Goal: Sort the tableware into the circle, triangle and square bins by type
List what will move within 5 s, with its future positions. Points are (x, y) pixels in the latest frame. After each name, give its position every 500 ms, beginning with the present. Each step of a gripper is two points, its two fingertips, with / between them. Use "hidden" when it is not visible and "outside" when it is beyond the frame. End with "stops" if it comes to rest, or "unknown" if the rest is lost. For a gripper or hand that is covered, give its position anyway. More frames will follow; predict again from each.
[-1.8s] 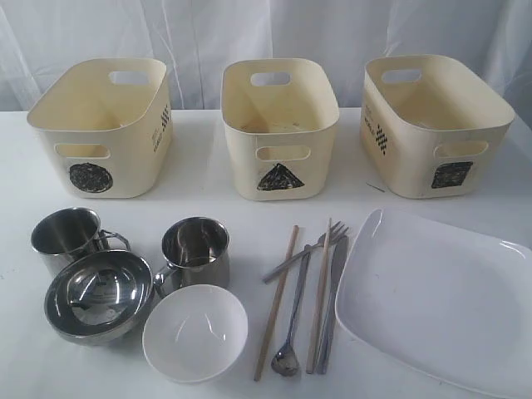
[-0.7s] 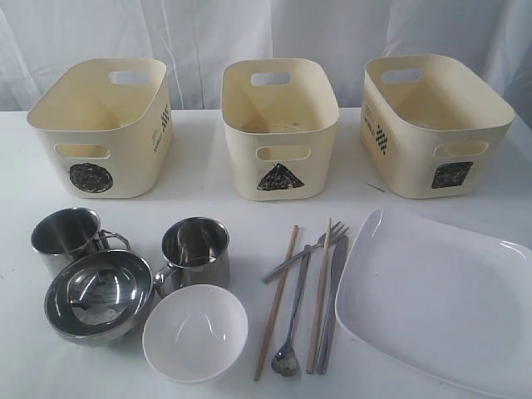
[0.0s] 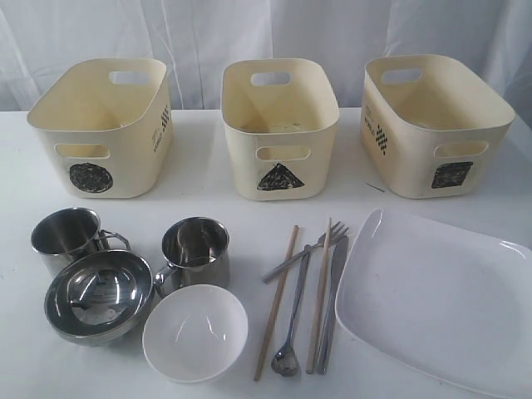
robot's left gripper: outside outside outside outside (70, 120)/(71, 120) (78, 71)/(78, 70) (72, 52)/(72, 50) outside outside outside/(0, 133) (2, 149)/(6, 150)

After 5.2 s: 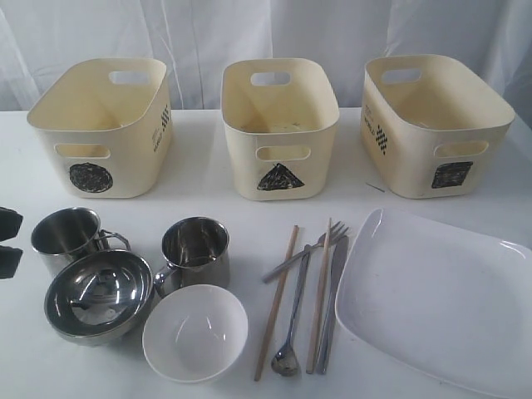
robot's left gripper: (12, 155)/(16, 157) (26, 162)/(30, 162) (18, 141)/(70, 141) (41, 152)/(90, 151) (26, 166)/(75, 165) (44, 165)/(91, 167) (56, 172)/(100, 176) (63, 181)/(106, 186) (78, 181)/(91, 183) (67, 162)/(80, 164) (62, 160)/(76, 162)

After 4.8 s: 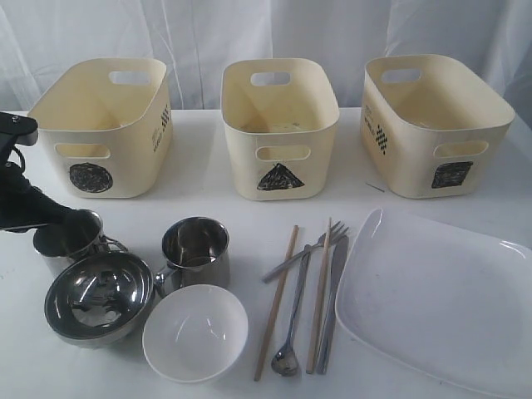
steel mug: (75, 245) (75, 245) (75, 245) (74, 245) (72, 246) (71, 246) (72, 241) (61, 177) (53, 79) (83, 38) (97, 84)
robot's left gripper: (62, 160)/(76, 162) (52, 157)/(87, 162) (56, 165)/(93, 170) (63, 176)/(99, 181) (67, 184)/(103, 189) (75, 186)/(100, 189) (81, 179)/(95, 180) (57, 124)/(70, 126) outside outside (98, 12)/(109, 14)

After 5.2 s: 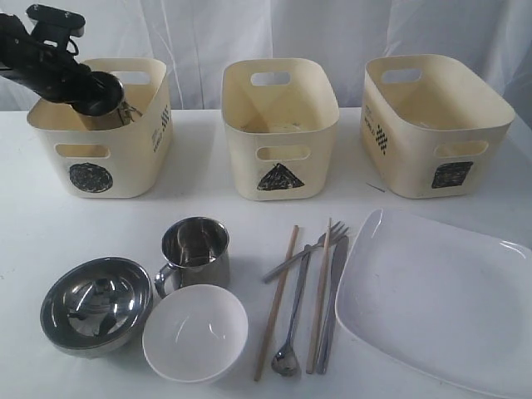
steel mug: (103, 105) (106, 120) (107, 122) (107, 124) (99, 136) stops
robot's left gripper: (102, 33)/(113, 35) (111, 50)/(121, 52) (112, 53)/(122, 55) (112, 55)/(123, 56) (92, 27)/(123, 30) outside (15, 13)/(52, 11) (7, 173)/(45, 173) (20, 185)/(66, 184) (37, 208)/(82, 207) (68, 229)/(110, 234)

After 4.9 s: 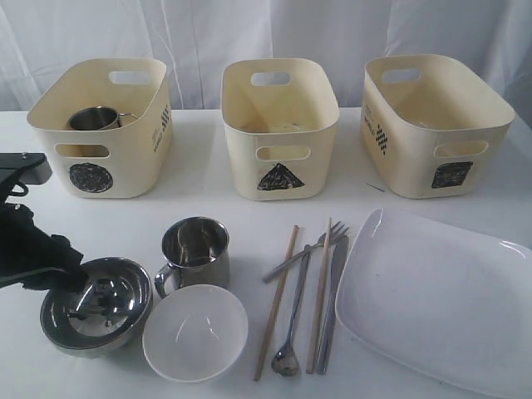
steel bowl: (96, 308) (95, 308) (96, 308) (96, 308) (96, 308) (96, 308) (96, 308) (99, 318) (94, 266) (91, 161) (87, 91)
robot's left gripper: (61, 225)/(103, 229) (69, 229)/(111, 234) (66, 228)/(107, 236) (67, 233)/(107, 241) (68, 233)/(109, 241) (72, 242)/(113, 249) (75, 248)/(115, 255) (90, 249)/(99, 251) (78, 208)/(87, 211) (42, 53)/(53, 55) outside

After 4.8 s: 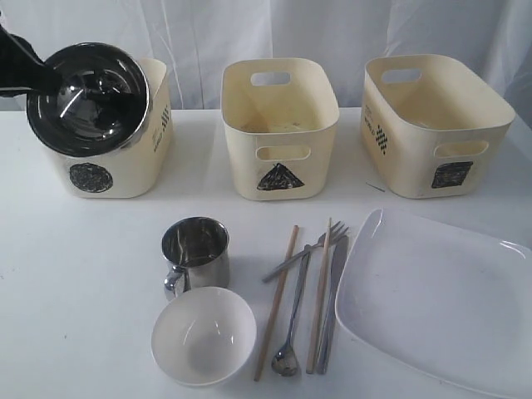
steel bowl: (90, 100) (84, 81) (81, 72) (86, 84) (91, 97) (90, 102) hidden hidden hidden (88, 101) (88, 101)
robot's left gripper: (37, 6)/(48, 8) outside (63, 7)/(72, 7) (62, 23)/(71, 23) (59, 34)/(85, 31) outside (146, 80)/(165, 83) (173, 127)/(204, 139) (177, 147)/(216, 161) (188, 168)/(226, 180) (194, 189)/(231, 200)

